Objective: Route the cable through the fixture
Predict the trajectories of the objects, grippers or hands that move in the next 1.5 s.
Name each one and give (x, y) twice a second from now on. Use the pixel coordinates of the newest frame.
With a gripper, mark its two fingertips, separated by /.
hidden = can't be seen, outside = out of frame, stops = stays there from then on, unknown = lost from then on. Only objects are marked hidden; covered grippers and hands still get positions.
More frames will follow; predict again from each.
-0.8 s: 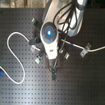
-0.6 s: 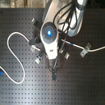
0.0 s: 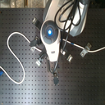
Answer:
robot gripper: (50, 41)/(52, 43) (57, 42)/(59, 43) (55, 42)/(56, 43) (53, 42)/(54, 44)

